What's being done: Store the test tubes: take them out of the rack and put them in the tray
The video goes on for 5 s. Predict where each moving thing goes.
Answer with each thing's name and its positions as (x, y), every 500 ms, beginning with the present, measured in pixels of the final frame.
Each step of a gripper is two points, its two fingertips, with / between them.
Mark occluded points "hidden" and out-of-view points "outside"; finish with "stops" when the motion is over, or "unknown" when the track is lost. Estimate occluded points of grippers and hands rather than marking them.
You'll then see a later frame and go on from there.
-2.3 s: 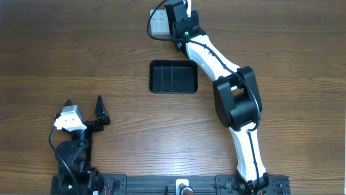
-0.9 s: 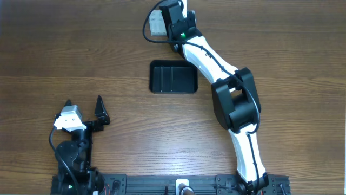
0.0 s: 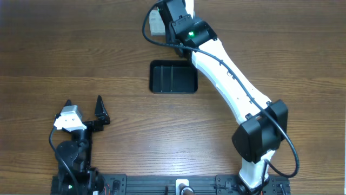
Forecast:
robot's right gripper: (182, 27)/(184, 27) (184, 54)/(185, 54) (181, 64)/(183, 65) (187, 61)/(188, 61) (185, 65)/(187, 65) (183, 68)/(184, 69) (182, 71)/(183, 71) (178, 71)/(187, 72) (172, 33)/(188, 35) (177, 7)/(201, 8) (175, 10)/(198, 8)

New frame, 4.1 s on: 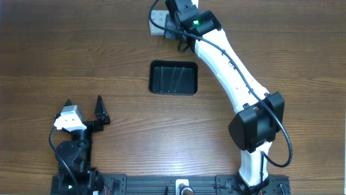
clear glass test tube: (179, 79) (182, 80) (185, 81) stops
robot's right gripper: (171, 23)/(189, 25) (177, 8)/(201, 8) (175, 10)/(197, 7) (176, 11)/(197, 8) (182, 12)/(190, 11) (185, 12)/(188, 11) (185, 10)/(187, 9) (181, 0)/outside (181, 2)/(188, 1) (177, 10)/(191, 8) (182, 9)/(185, 9)

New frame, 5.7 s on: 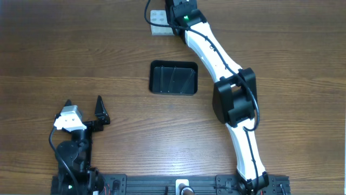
clear glass test tube: hidden hidden (178, 62) (180, 70) (178, 77) (177, 79) (176, 81) (177, 82) (183, 83) stops
robot's right gripper: (181, 3)/(183, 3) (183, 12)/(184, 12) (179, 44)/(180, 44) (181, 58)/(183, 58) (177, 67)/(179, 67) (177, 69)/(179, 69) (177, 71)/(179, 71) (176, 71)/(184, 72) (174, 63)/(190, 64) (214, 67)/(248, 62) (252, 75)/(288, 78)

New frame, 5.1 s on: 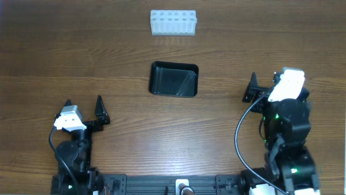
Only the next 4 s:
robot's right gripper: (254, 75)/(289, 79) (253, 79)/(286, 84) (245, 97)/(274, 102) (251, 97)/(282, 103) (241, 99)/(270, 99) stops

